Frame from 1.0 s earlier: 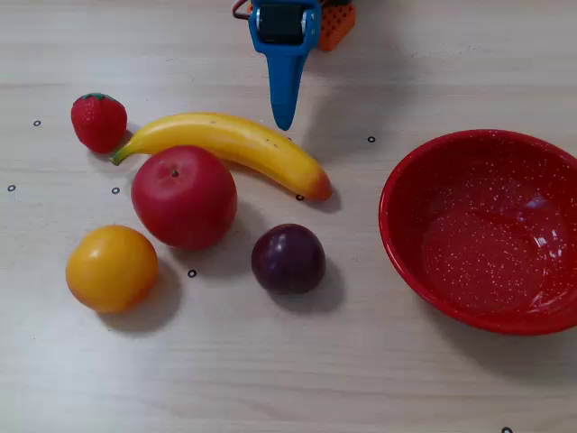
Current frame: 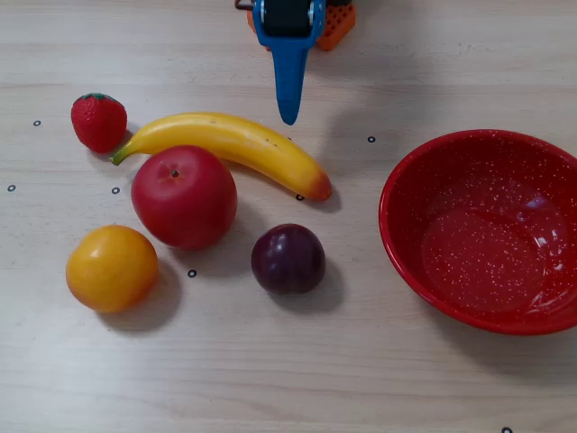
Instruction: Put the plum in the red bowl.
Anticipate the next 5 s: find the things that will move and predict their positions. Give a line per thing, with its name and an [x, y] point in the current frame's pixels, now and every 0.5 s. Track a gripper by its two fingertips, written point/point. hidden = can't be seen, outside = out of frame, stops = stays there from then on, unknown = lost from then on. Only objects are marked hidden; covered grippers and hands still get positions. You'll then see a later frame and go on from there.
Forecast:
dark purple plum: [288, 259] [288, 259] [288, 259] [288, 259] [288, 259] [288, 259] [288, 259] [288, 261] [288, 265] [253, 206] [419, 81]
blue robot gripper: [288, 123]/[289, 119] [290, 140]/[290, 130] [290, 201]/[290, 167] [290, 261]/[290, 203] [290, 312]/[291, 234] [294, 323]/[292, 239] [297, 334]/[293, 243] [299, 330]/[294, 246] [300, 318]/[296, 251] [257, 261]/[259, 204] [458, 130]/[420, 91]

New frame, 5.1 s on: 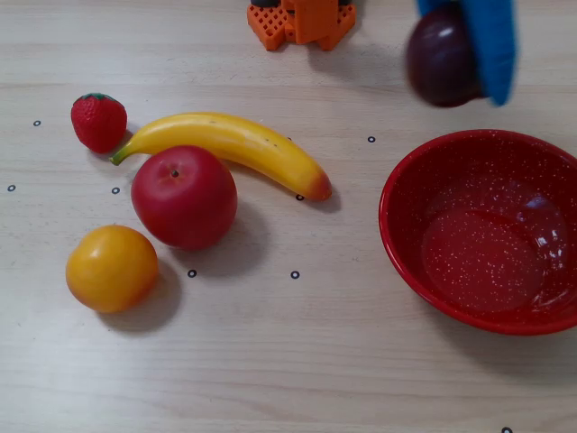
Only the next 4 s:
dark purple plum: [452, 56] [505, 117] [527, 219] [524, 263] [507, 277] [474, 268] [474, 266] [464, 260] [454, 254]
blue robot gripper: [499, 104]/[453, 69] [546, 170]/[490, 124] [570, 204]/[497, 147] [513, 160]/[465, 123] [407, 82]/[395, 73] [304, 54]/[304, 50] [299, 78]/[299, 74] [295, 100]/[295, 96] [291, 122]/[291, 117]

